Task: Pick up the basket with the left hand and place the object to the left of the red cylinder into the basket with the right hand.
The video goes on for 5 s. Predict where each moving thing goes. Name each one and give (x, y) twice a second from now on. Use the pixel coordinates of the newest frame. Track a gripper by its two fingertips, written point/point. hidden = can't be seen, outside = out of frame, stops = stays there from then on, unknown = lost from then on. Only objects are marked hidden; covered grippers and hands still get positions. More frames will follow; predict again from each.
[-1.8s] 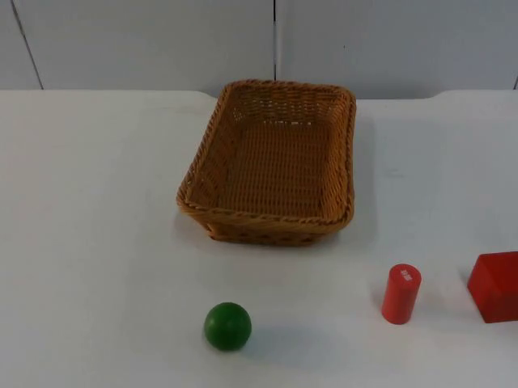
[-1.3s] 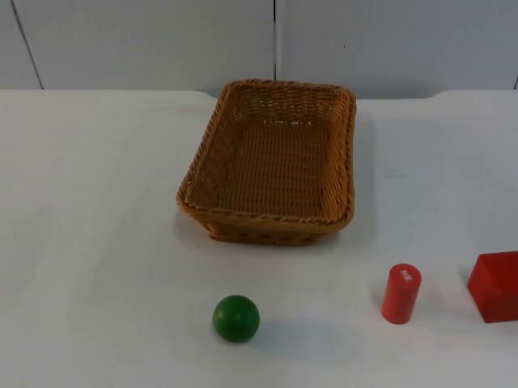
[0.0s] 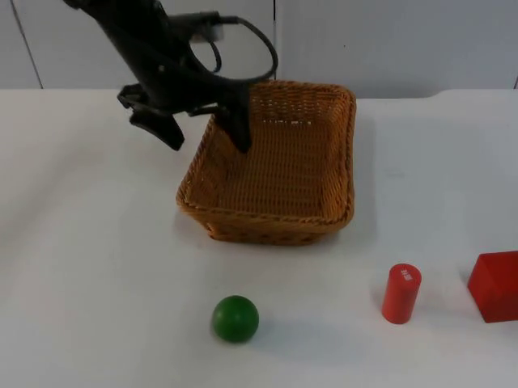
brown wicker basket: (270, 162) (237, 119) (204, 76) (159, 97) (107, 161) (65, 212) (65, 213) (65, 214) (63, 216) (61, 221) (60, 222)
robot's left gripper: (189, 144)/(240, 145) (215, 162)/(222, 162) (176, 69)/(183, 66) (18, 86)/(28, 81) outside outside outside outside outside outside outside
robot's right gripper: outside outside outside outside outside (492, 205)/outside (262, 329)/(302, 250) (229, 342)/(266, 268) (224, 333)/(262, 261) (222, 330)/(261, 259) (225, 334)/(258, 276)

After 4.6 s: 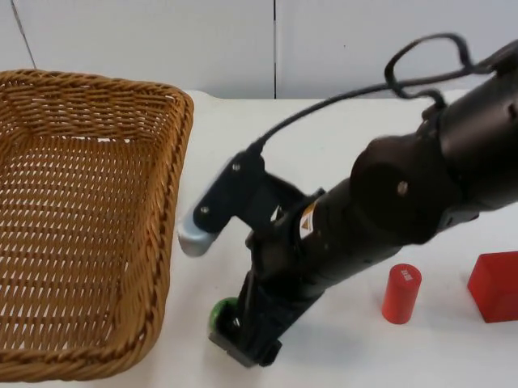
brown wicker basket: (60, 222) (60, 222) (60, 222) (58, 220) (56, 216) (55, 215) (55, 216) (55, 216) (55, 217) (61, 205) (120, 201)
green ball: (232, 321) (232, 321) (250, 311) (264, 237) (267, 125) hidden hidden (116, 184) (116, 184) (123, 173) (177, 172)
robot's left gripper: outside outside outside outside outside outside outside outside outside outside (22, 203)/(32, 199)
robot's right gripper: (224, 333)/(261, 267) (225, 336)/(259, 279) (239, 344)/(258, 310) (345, 246)/(361, 213) (304, 150)/(326, 122) (53, 106)/(85, 79) (27, 187)/(85, 130) outside outside outside outside

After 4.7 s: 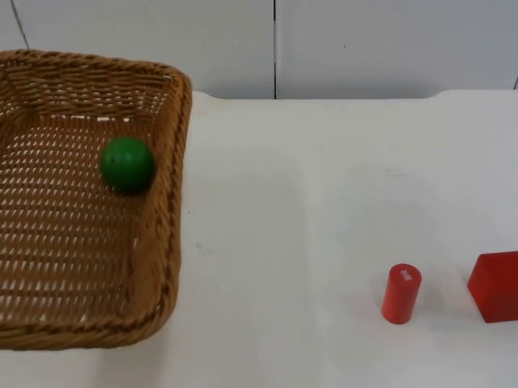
brown wicker basket: (65, 198) (157, 203) (217, 207) (225, 208) stops
green ball: (127, 165) (211, 178) (265, 185) (271, 184) stops
robot's left gripper: outside (90, 206)/(99, 203) (158, 216)/(166, 213) (121, 209)/(181, 186) (36, 40)/(108, 18) outside outside outside outside outside outside

